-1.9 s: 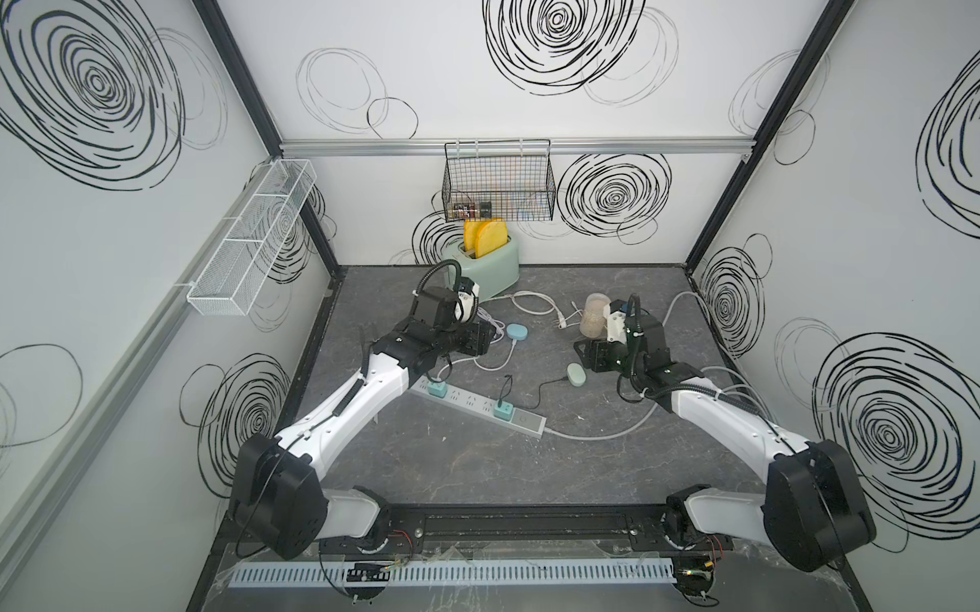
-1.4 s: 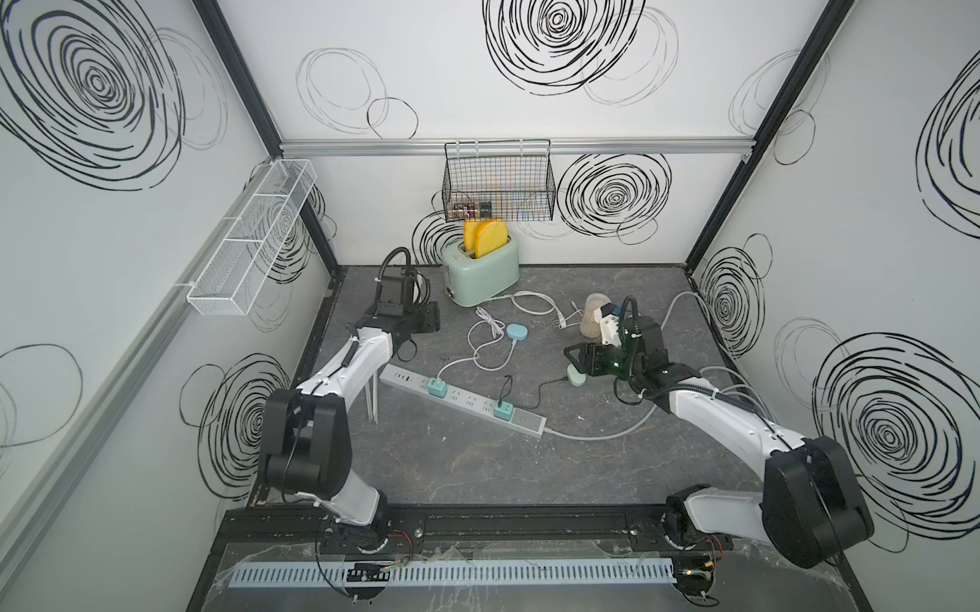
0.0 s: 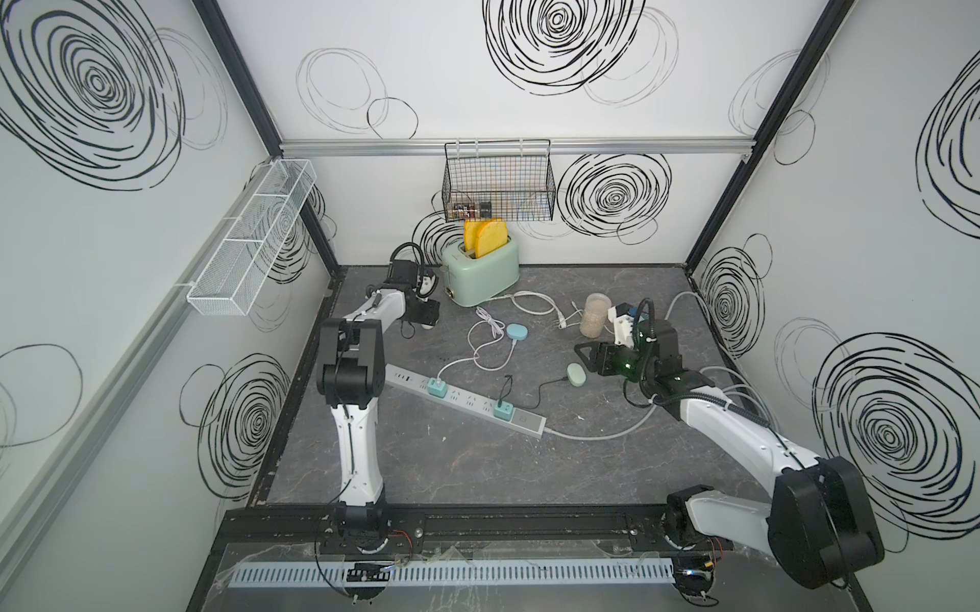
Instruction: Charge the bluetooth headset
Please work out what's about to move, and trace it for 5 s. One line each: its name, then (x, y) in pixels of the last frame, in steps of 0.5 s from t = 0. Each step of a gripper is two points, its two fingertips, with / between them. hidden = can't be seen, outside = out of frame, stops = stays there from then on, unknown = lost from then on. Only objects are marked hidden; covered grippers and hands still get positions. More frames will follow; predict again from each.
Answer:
teal charger plug: hidden hidden hidden hidden hidden (635, 321) (635, 321) (635, 321) hidden hidden (635, 287)
left gripper: (430, 327)/(433, 312) (431, 327)/(434, 313) (433, 327)/(436, 314) (443, 326)/(444, 315) (467, 328)/(463, 316) (491, 329)/(482, 317) (499, 331)/(488, 318) stops
right gripper: (585, 366)/(574, 347) (588, 366)/(577, 347) (590, 366)/(579, 347) (597, 358)/(587, 340) (615, 339)/(606, 322) (633, 320)/(625, 304) (634, 323)/(636, 307) (631, 330)/(645, 317) (625, 323)/(639, 309) (623, 324)/(634, 312) (628, 302)/(638, 292)

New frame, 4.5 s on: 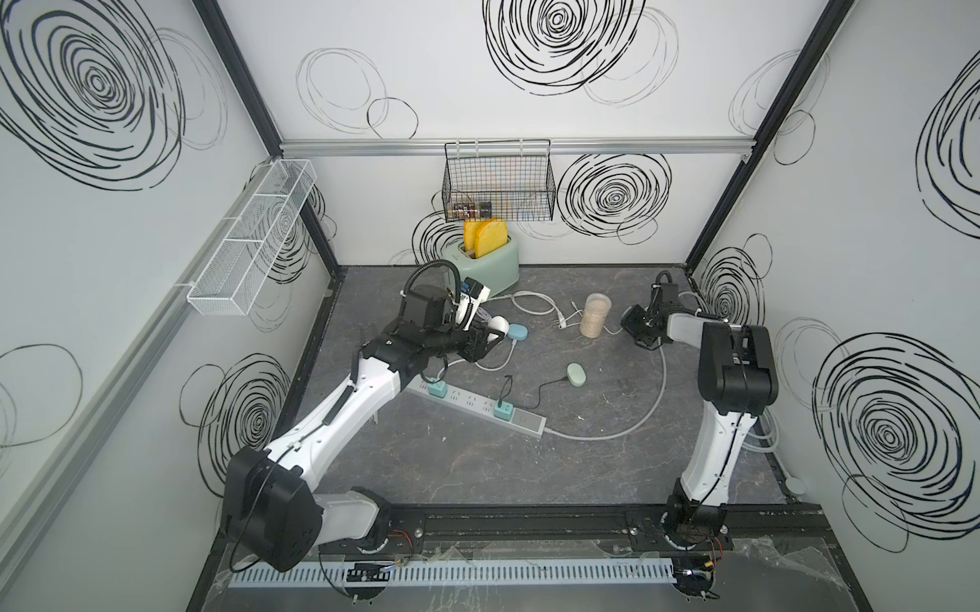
teal charger plug: hidden (635, 287) (648, 241) (665, 245) (659, 317) (652, 349) (645, 351) (646, 356) (648, 361) hidden hidden
thin white charging cable: (590, 320) (594, 307) (605, 281) (616, 299) (619, 357) (609, 378) stops
right gripper: (623, 324)/(634, 312) (628, 302)/(638, 292) (639, 264)/(646, 259) (654, 272)/(660, 267) (652, 338)/(658, 332) (648, 365)/(656, 357) (640, 362)/(649, 351) (624, 353)/(631, 342) (608, 344)/(612, 332) (600, 363)/(603, 350) (597, 372)/(598, 360)

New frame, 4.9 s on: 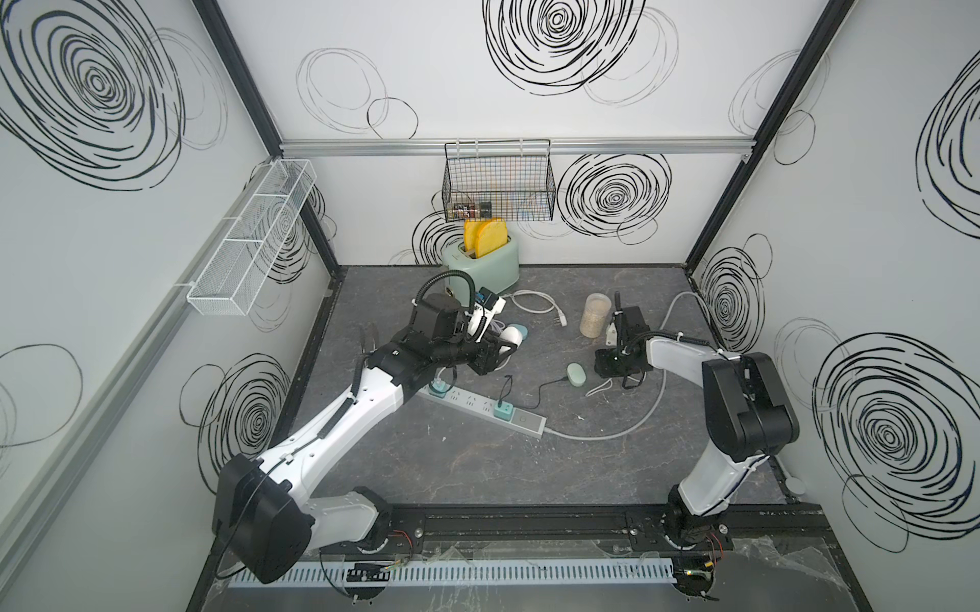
white earbud case: (510, 335) (510, 335) (510, 335) (511, 336) (513, 335) (516, 330) (533, 346) (530, 340) (531, 343) (536, 347) (537, 351)
thin white charging cable: (609, 379) (611, 379) (611, 379) (613, 381) (610, 390) (591, 405) stops
left gripper: (514, 346)/(504, 332) (514, 346)/(504, 332) (514, 346)/(504, 332) (515, 346)/(504, 333) (517, 346)/(506, 332) (519, 341)/(508, 327) (536, 356)/(525, 343) (534, 350)/(522, 337) (536, 353)/(523, 339) (539, 358)/(528, 344) (540, 362)/(530, 347)
right gripper: (597, 372)/(599, 360) (596, 374)/(594, 362) (596, 375)/(593, 364) (595, 375)/(592, 368) (585, 375)/(582, 370) (553, 369)/(553, 364) stops

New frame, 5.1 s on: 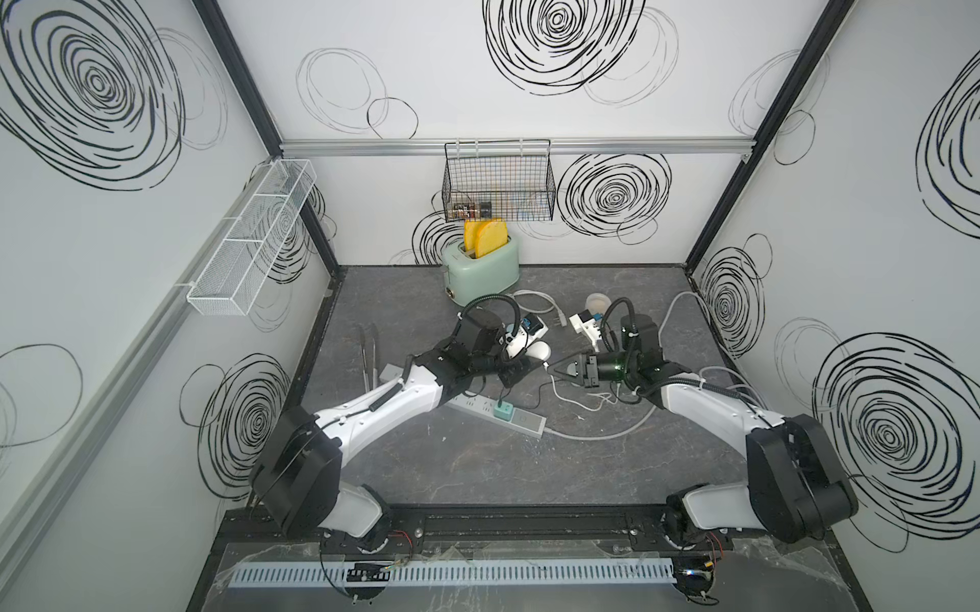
thin white charging cable: (583, 407) (583, 407) (583, 407) (583, 407) (585, 407) (586, 404) (588, 401) (588, 400) (584, 391) (580, 377) (576, 361)
left gripper: (541, 363)/(530, 347) (542, 363)/(531, 349) (542, 366)/(533, 350) (544, 367)/(537, 352) (547, 364)/(541, 349) (548, 362)/(544, 347) (548, 360)/(544, 345) (548, 361)/(544, 346) (543, 354)/(537, 339) (530, 354)/(530, 340) (511, 360)/(522, 347)
right gripper: (551, 370)/(551, 366) (551, 372)/(551, 367) (550, 373)/(550, 369) (551, 375)/(551, 370) (554, 373)/(554, 369) (555, 370)/(556, 364) (558, 368)/(559, 359) (566, 363)/(567, 353) (561, 367)/(562, 357) (576, 365)/(573, 353) (606, 360)/(597, 341)

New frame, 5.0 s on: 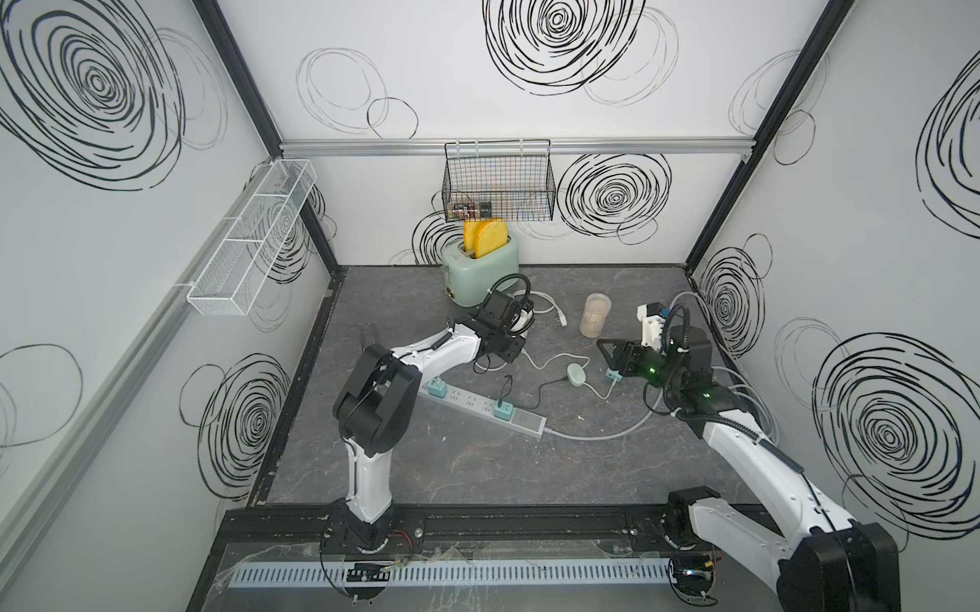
teal charger plug: (614, 373) (614, 373) (614, 373) (614, 373) (615, 372) (614, 371) (614, 369) (610, 368) (580, 329) (544, 318) (528, 322)
thin white charging cable: (576, 361) (568, 370) (567, 374) (567, 378) (567, 378) (567, 378) (568, 379) (568, 375) (563, 360) (553, 358) (551, 362)
left gripper: (511, 360)/(522, 347) (509, 363)/(521, 350) (511, 355)/(526, 338) (512, 348)/(524, 331) (501, 373)/(512, 359) (502, 380)/(512, 367) (506, 386)/(517, 372) (508, 387)/(519, 375) (497, 376)/(507, 363) (481, 357)/(490, 340) (485, 350)/(492, 332)
right gripper: (606, 360)/(597, 341) (609, 362)/(600, 344) (609, 366)/(600, 348) (612, 375)/(606, 358) (619, 386)/(622, 371) (614, 386)/(620, 372) (612, 386)/(617, 374) (610, 383)/(615, 372) (589, 347)/(593, 340) (556, 326)/(560, 319) (539, 325)/(541, 318)

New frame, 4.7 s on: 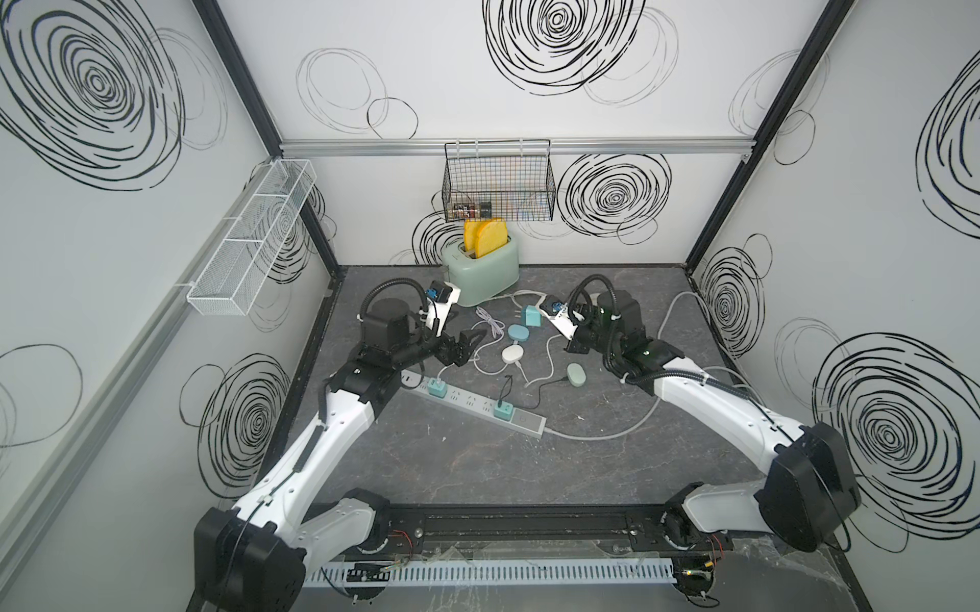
teal charger plug: (533, 317) (525, 326) (518, 333) (513, 334) (513, 334) (512, 328) (512, 331) (512, 335) (511, 342) stops
left gripper: (476, 349)/(485, 330) (491, 351)/(497, 332) (504, 349)/(504, 332) (510, 345)/(506, 330) (511, 341)/(507, 329) (510, 335)/(504, 325) (509, 339)/(504, 327) (507, 343)/(503, 331) (507, 348)/(503, 336) stops
right gripper: (544, 318)/(547, 312) (536, 329)/(538, 323) (529, 336)/(530, 330) (525, 338)/(526, 330) (524, 339)/(527, 329) (534, 338)/(538, 322) (538, 349)/(544, 332) (535, 356)/(541, 340) (524, 355)/(529, 338) (516, 354)/(521, 338) (514, 355)/(518, 341)

